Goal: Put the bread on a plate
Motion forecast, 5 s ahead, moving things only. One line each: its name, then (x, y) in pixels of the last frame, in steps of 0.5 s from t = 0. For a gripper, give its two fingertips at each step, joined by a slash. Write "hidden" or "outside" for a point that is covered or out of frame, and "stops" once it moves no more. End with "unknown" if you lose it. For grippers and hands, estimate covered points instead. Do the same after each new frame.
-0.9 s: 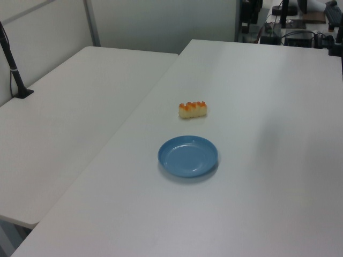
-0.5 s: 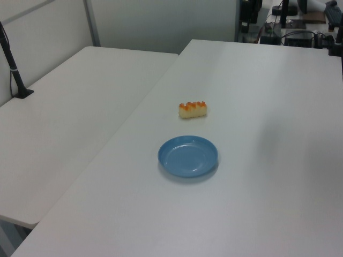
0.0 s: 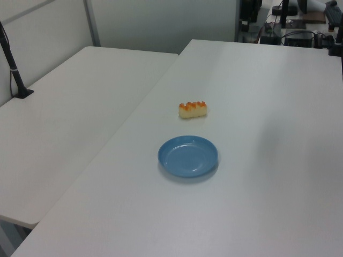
yellow bread with orange top: (193, 110) (193, 110) (193, 110) (193, 110) (193, 110) (193, 110) (193, 110) (193, 110) (193, 110) (192, 108) (191, 102)
gripper: (253, 22)/(245, 31) (251, 28)/(244, 37) (252, 31)/(244, 41) (252, 31)/(245, 41) (242, 39)/(235, 51) (222, 53)/(220, 66) (210, 76)/(211, 90) (204, 89)/(205, 103) (198, 100)/(198, 114) (196, 107)/(196, 114) (197, 94)/(196, 102)

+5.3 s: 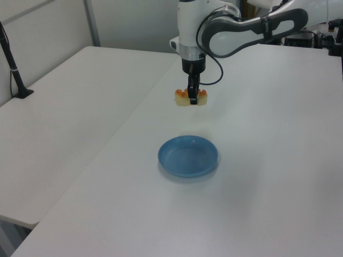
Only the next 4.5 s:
yellow bread with orange top: (191, 97) (200, 109) (199, 137) (192, 147) (190, 154) stops
gripper: (196, 95)/(194, 103) (206, 106)/(203, 115) (206, 135)/(200, 144) (199, 145)/(192, 154) (200, 140)/(185, 156) (209, 96)/(193, 111) (257, 19)/(245, 32) (275, 6)/(264, 15) (271, 11)/(258, 20) (270, 12)/(257, 21)

